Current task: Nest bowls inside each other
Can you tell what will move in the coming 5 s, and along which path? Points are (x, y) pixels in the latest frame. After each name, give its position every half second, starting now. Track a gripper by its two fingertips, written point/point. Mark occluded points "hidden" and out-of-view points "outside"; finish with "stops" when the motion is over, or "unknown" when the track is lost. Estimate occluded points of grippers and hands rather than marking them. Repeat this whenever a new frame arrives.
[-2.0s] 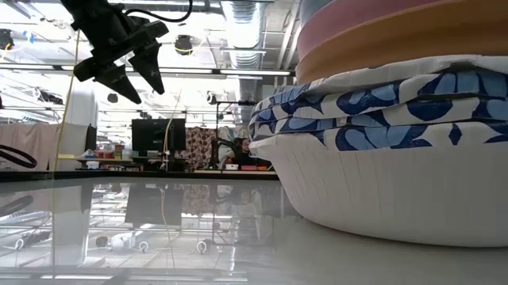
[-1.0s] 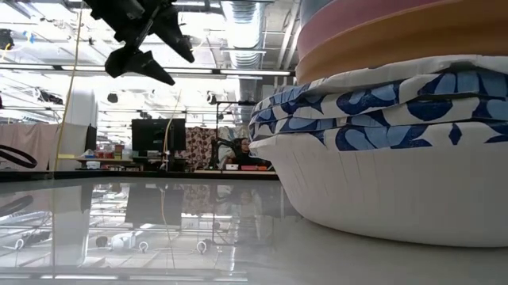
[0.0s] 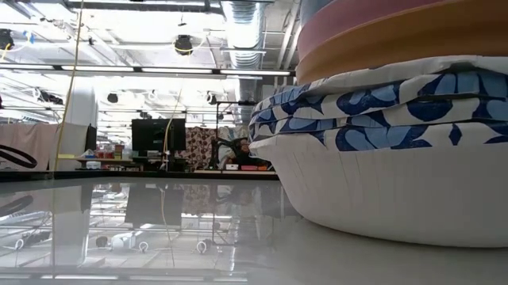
robot's left gripper: outside outside outside outside outside (116, 8)/outside (125, 48)/(120, 16) (129, 66)/(124, 37) (128, 79)/(125, 54) (124, 95)/(125, 75) (133, 88)/(127, 63)
robot's right gripper: outside outside outside outside outside outside outside outside (455, 18)/(448, 22) (444, 36)/(438, 39) (430, 60)/(426, 62)

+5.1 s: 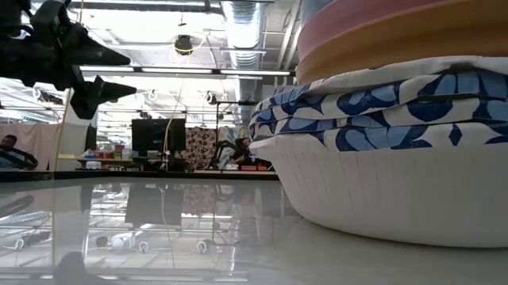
robot's right gripper: (426, 73)/(421, 76) (408, 84)/(404, 85) stops

